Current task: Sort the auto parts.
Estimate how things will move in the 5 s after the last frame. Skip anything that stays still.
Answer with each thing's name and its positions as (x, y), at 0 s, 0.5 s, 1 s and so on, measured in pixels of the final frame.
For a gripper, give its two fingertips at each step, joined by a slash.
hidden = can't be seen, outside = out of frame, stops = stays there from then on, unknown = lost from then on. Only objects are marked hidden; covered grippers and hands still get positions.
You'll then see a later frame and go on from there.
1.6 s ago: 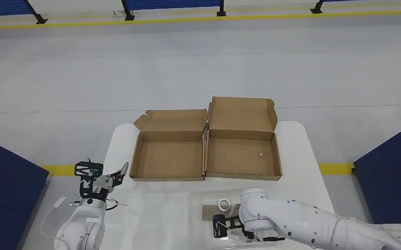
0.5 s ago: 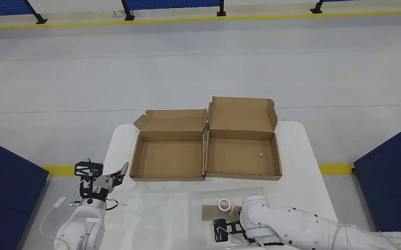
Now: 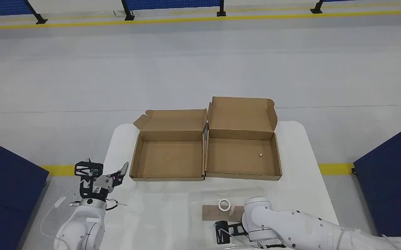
L-shaped metal fitting: hidden hidden hidden hidden hidden hidden hidden (248, 216) (247, 210) (245, 202) (250, 198)
right gripper: (249, 236)/(244, 222) (249, 234)/(246, 225) (249, 233)/(247, 227) (249, 232)/(248, 225) (251, 230)/(249, 223) (251, 229)/(249, 222) (248, 224)/(247, 216) (245, 219)/(244, 211) (245, 212)/(245, 205) (244, 205)/(245, 198) (252, 200)/(251, 194)

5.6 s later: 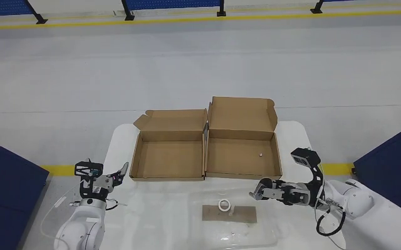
L-shaped metal fitting: (257, 192) (260, 189) (259, 194) (263, 191) (267, 188) (268, 191) (269, 194) (281, 193) (294, 191) (310, 179) (311, 173)
right gripper: (262, 193)/(258, 189) (266, 190)/(261, 185) (267, 194)/(260, 189) (272, 189)/(264, 184) (277, 183)/(268, 180) (277, 184)/(269, 183) (277, 185)/(269, 186) (287, 183)/(278, 185) (297, 179)/(288, 182) (311, 168)/(302, 173) (312, 163)/(303, 168)

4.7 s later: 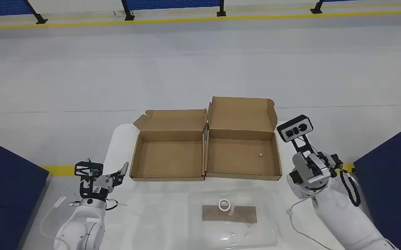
L-shaped metal fitting: (318, 172) (306, 174) (308, 174) (308, 172) (306, 173) (304, 174) (303, 175) (303, 175) (296, 175) (280, 187) (268, 185)
right gripper: (318, 162)/(309, 168) (308, 164)/(299, 167) (310, 164)/(302, 167) (311, 162)/(302, 164) (310, 163)/(301, 165) (309, 164)/(300, 165) (308, 165)/(300, 166) (308, 165)/(300, 166) (303, 167)/(294, 167) (286, 182)/(279, 180) (271, 181)/(267, 178)

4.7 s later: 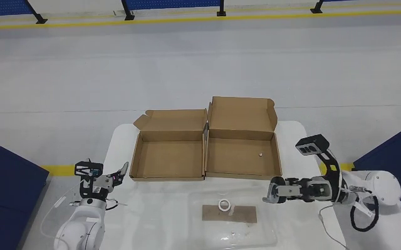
L-shaped metal fitting: (271, 196) (266, 177) (260, 159) (257, 157) (254, 149) hidden hidden hidden hidden hidden hidden
right gripper: (276, 191)/(270, 189) (268, 174)/(265, 171) (259, 157)/(261, 153) (256, 155)/(258, 151) (252, 148)/(255, 144) (249, 148)/(253, 144) (249, 152)/(254, 148) (248, 155)/(254, 151) (248, 156)/(254, 152) (247, 157)/(253, 153) (244, 156)/(255, 152)

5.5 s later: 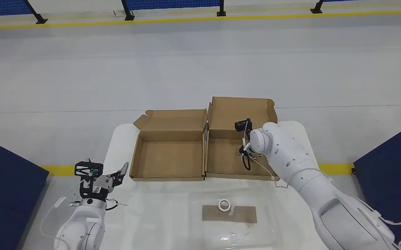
right gripper: (236, 155)/(259, 151) (233, 152)/(261, 145) (231, 153)/(256, 141) (230, 157)/(253, 141) (230, 161)/(249, 141) (232, 181)/(247, 154) (229, 197)/(240, 164) (234, 216)/(236, 180) (234, 229)/(231, 190) (235, 239)/(228, 199) (235, 243)/(228, 204)

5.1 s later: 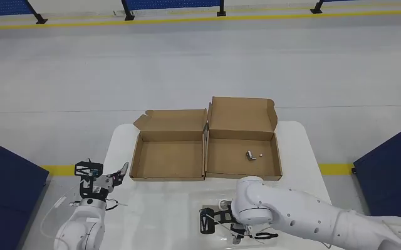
right gripper: (235, 244)/(228, 205) (233, 242)/(226, 206) (231, 239)/(225, 207) (234, 237)/(231, 222) (234, 236)/(232, 228) (234, 235)/(232, 231) (232, 231)/(231, 227) (231, 227)/(230, 223) (232, 220)/(231, 216) (233, 211)/(232, 208) (235, 202)/(233, 199)

